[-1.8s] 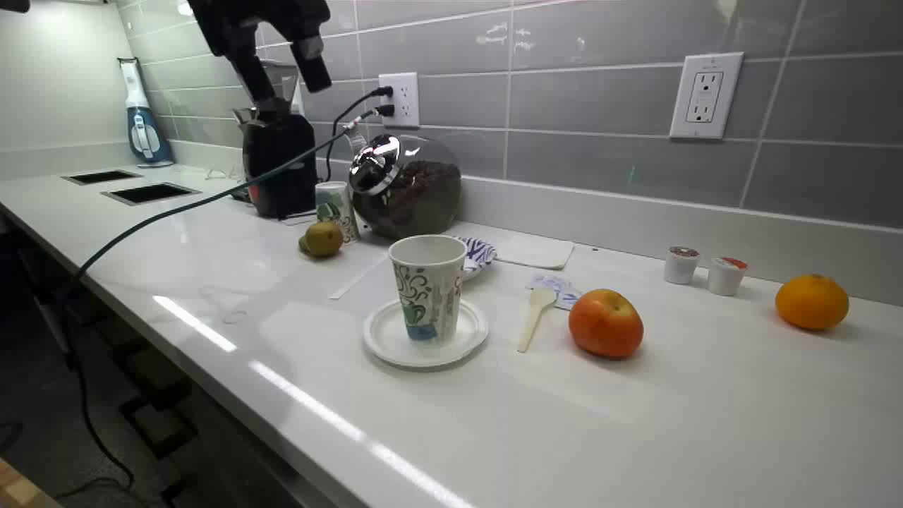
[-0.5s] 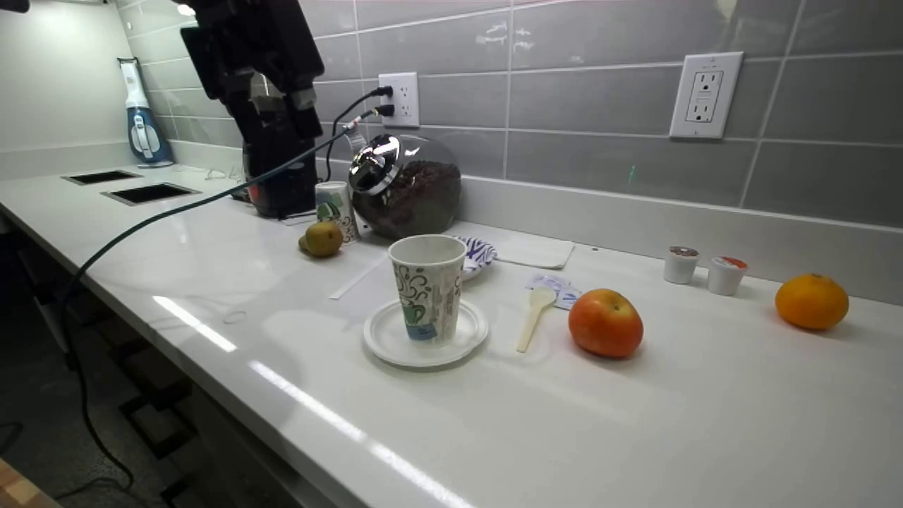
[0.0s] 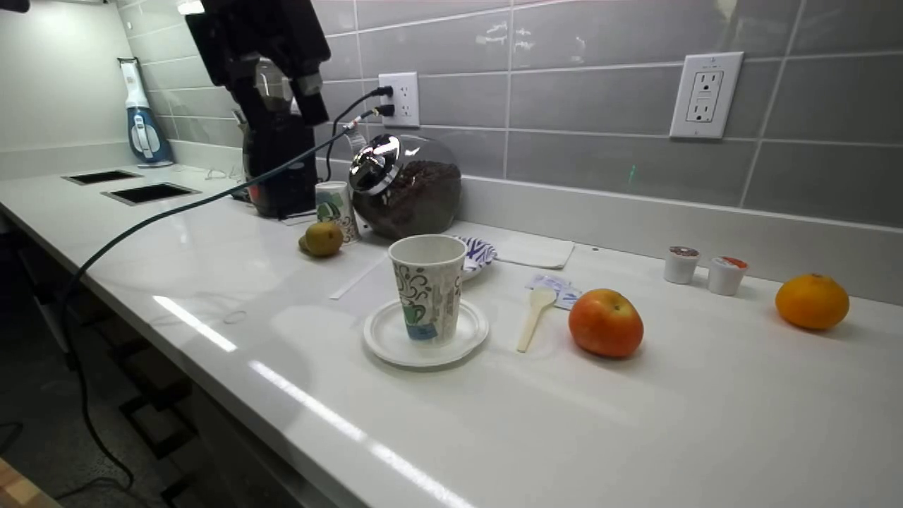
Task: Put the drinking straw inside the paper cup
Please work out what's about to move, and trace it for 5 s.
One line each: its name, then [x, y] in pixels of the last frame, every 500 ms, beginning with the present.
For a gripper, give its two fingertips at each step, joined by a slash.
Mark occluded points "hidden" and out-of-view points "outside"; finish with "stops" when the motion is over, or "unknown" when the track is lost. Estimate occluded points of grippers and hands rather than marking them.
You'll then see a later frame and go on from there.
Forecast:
gripper: [317, 123]/[268, 129] [372, 129]/[308, 126] [396, 156]/[336, 150] [377, 193]/[326, 182] [368, 237]/[322, 225] [375, 242]/[330, 230] [380, 260]/[338, 249] [379, 269]/[346, 260] [377, 271]/[352, 265] [376, 271]/[360, 268] [370, 268]/[367, 267]

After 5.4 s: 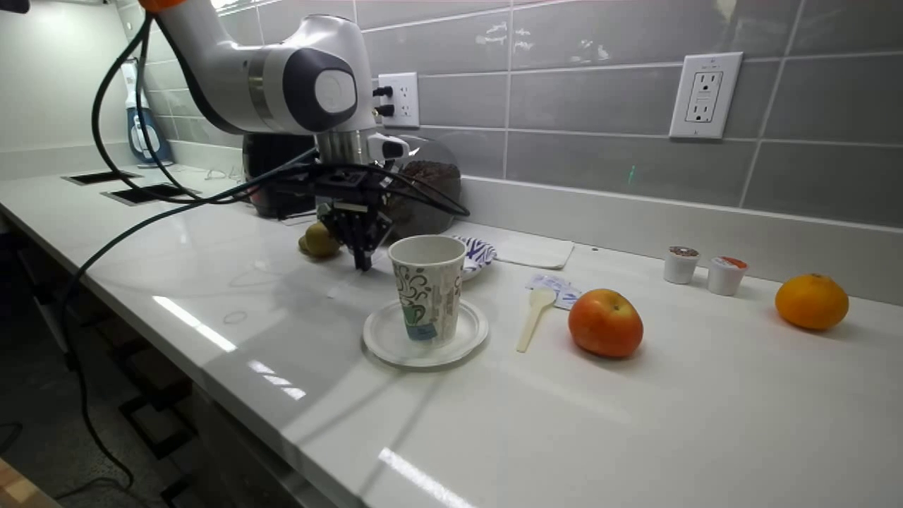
white drinking straw: [357, 274] [348, 275] [339, 277] [332, 278] [332, 278] [332, 278] [333, 279] [334, 279] [332, 268] [330, 240] [327, 211]
gripper: [366, 267]/[363, 267] [342, 263]/[339, 262] [337, 224]/[335, 224] [338, 231]/[330, 228] [358, 250]/[330, 241] [359, 267]/[337, 259] [355, 270]/[342, 266] [353, 269]/[351, 268] [345, 267]/[342, 266] [331, 248]/[329, 247] [341, 209]/[338, 209]

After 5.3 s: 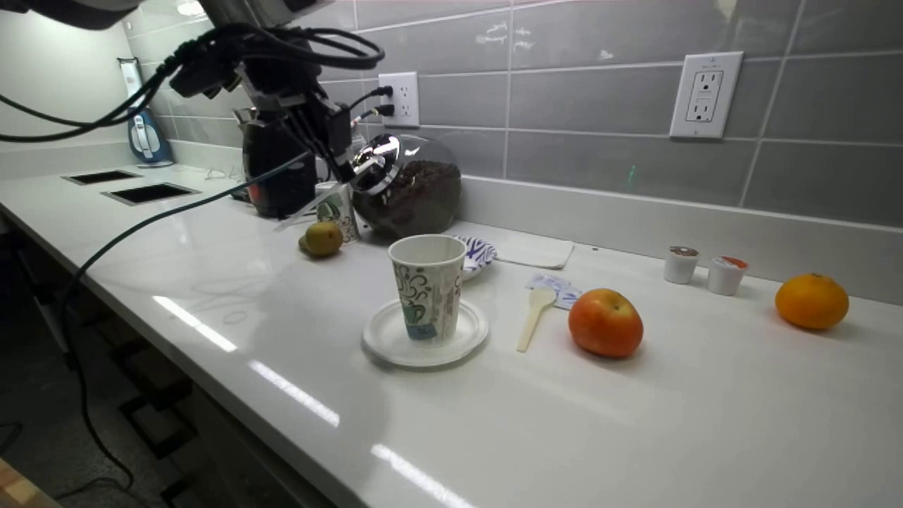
white drinking straw: [326, 196] [351, 164] [376, 139] [405, 156] [433, 173] [454, 192] [448, 221] [442, 249] [439, 262] stops
gripper: [349, 177]/[347, 177] [373, 113]/[370, 113] [404, 114]/[402, 115] [459, 112]/[457, 113] [479, 125]/[477, 125] [475, 168]/[473, 168] [468, 198]/[466, 198] [465, 216]/[457, 212] [467, 193]/[447, 184] [425, 187]/[401, 175] [331, 134]/[325, 138]

